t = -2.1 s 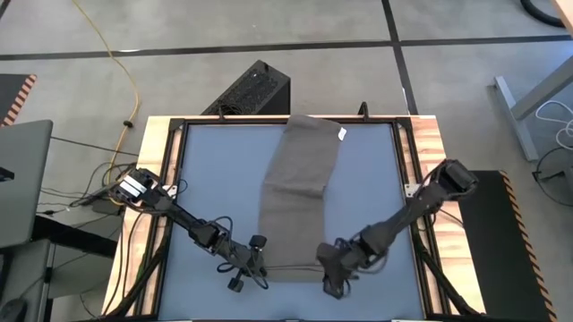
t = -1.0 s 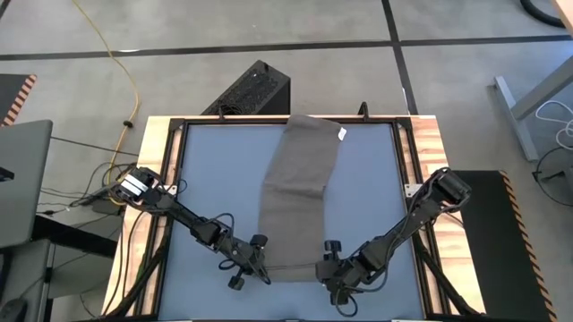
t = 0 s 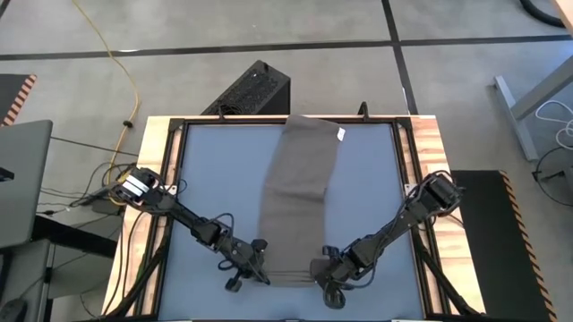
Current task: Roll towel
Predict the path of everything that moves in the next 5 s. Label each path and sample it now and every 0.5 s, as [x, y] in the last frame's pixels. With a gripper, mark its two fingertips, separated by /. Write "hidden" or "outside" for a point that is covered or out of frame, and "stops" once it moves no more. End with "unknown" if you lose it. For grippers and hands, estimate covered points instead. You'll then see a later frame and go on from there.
robot's left gripper: [259, 281]/[259, 281] [259, 286]/[259, 286] [258, 290]/[254, 294] [262, 281]/[256, 290] [261, 283]/[255, 292] [260, 280]/[254, 289] [259, 281]/[257, 285] [252, 288]/[252, 288] [245, 292]/[245, 292] [250, 284]/[250, 284] [248, 273]/[247, 273]

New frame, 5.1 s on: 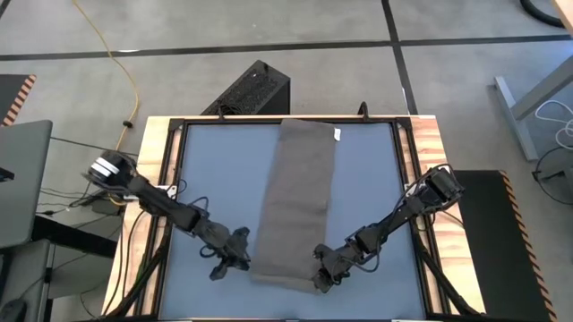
robot's left gripper: [249, 270]/[249, 271] [280, 282]/[280, 283] [289, 281]/[288, 282] [288, 281]/[288, 282] [289, 283]/[288, 284] [287, 286]/[287, 287] [285, 276]/[284, 277] stops
robot's right gripper: [318, 283]/[319, 283] [318, 282]/[318, 282] [317, 282]/[318, 282] [311, 283]/[311, 283] [306, 285]/[306, 285] [312, 280]/[312, 280] [312, 280]/[312, 280] [311, 281]/[313, 279] [316, 289]/[318, 284] [322, 278]/[325, 273] [314, 289]/[314, 281]

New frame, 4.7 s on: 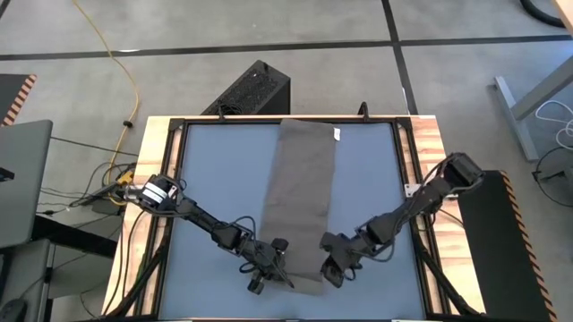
robot's left gripper: [282, 279]/[282, 280] [283, 278]/[283, 279] [284, 277]/[283, 278] [284, 276]/[283, 277] [285, 274]/[284, 275] [272, 275]/[272, 275] [262, 273]/[262, 273] [265, 265]/[265, 265] [263, 283]/[263, 283] [262, 277]/[262, 277] [262, 276]/[262, 276]
robot's right gripper: [321, 274]/[323, 269] [314, 289]/[315, 282] [315, 293]/[315, 286] [315, 290]/[315, 283] [314, 285]/[315, 278] [314, 284]/[315, 277] [314, 283]/[315, 277] [314, 283]/[315, 277] [314, 283]/[315, 277] [313, 284]/[314, 277] [313, 282]/[313, 270]

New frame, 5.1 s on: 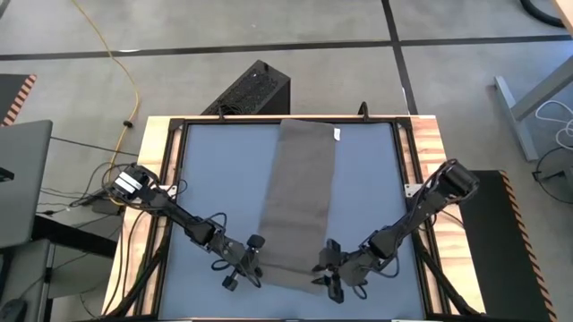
robot's left gripper: [262, 276]/[262, 276] [262, 276]/[262, 276] [262, 276]/[262, 276] [262, 276]/[262, 276] [262, 277]/[262, 277] [253, 278]/[253, 278] [247, 285]/[247, 286] [254, 272]/[245, 282] [255, 271]/[246, 280] [254, 270]/[249, 275] [244, 283]/[244, 283]
robot's right gripper: [313, 284]/[313, 273] [315, 295]/[314, 282] [316, 291]/[315, 279] [313, 295]/[311, 282] [314, 292]/[313, 280] [316, 291]/[314, 280] [315, 290]/[314, 279] [315, 290]/[314, 279] [315, 289]/[314, 279] [315, 288]/[314, 278] [316, 294]/[316, 293]

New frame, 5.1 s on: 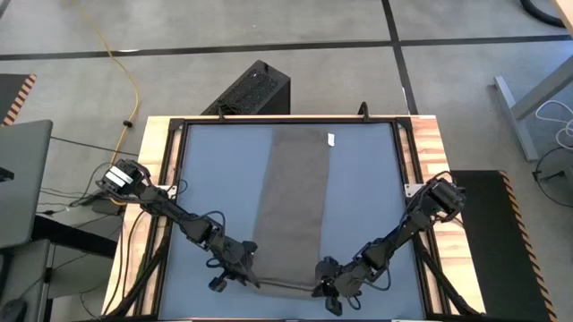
robot's left gripper: [243, 285]/[243, 285] [240, 286]/[240, 286] [234, 281]/[231, 286] [262, 279]/[260, 283] [269, 282]/[266, 286] [266, 277]/[263, 281] stops
robot's right gripper: [316, 299]/[316, 298] [309, 290]/[310, 290] [311, 284]/[311, 284] [308, 278]/[308, 277] [307, 277]/[308, 277] [306, 279]/[309, 276] [311, 284]/[316, 278] [317, 290]/[317, 281] [314, 289]/[314, 277] [313, 289]/[313, 278] [315, 287]/[315, 285]

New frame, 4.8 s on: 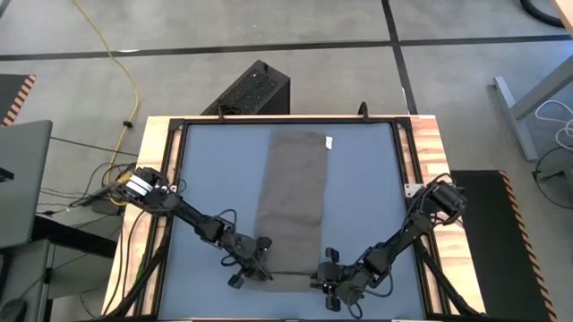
robot's left gripper: [266, 277]/[264, 280] [267, 275]/[264, 279] [265, 279]/[263, 283] [266, 280]/[263, 284] [262, 280]/[261, 282] [260, 282]/[255, 289] [256, 287]/[248, 294] [259, 281]/[253, 287] [251, 291]/[251, 291] stops
robot's right gripper: [314, 289]/[314, 280] [315, 289]/[316, 288] [316, 291]/[317, 290] [317, 293]/[317, 292] [317, 293]/[318, 292] [318, 290]/[319, 289] [318, 289]/[318, 288] [318, 290]/[318, 289] [318, 296]/[320, 292] [320, 299]/[320, 292] [319, 309]/[316, 300]

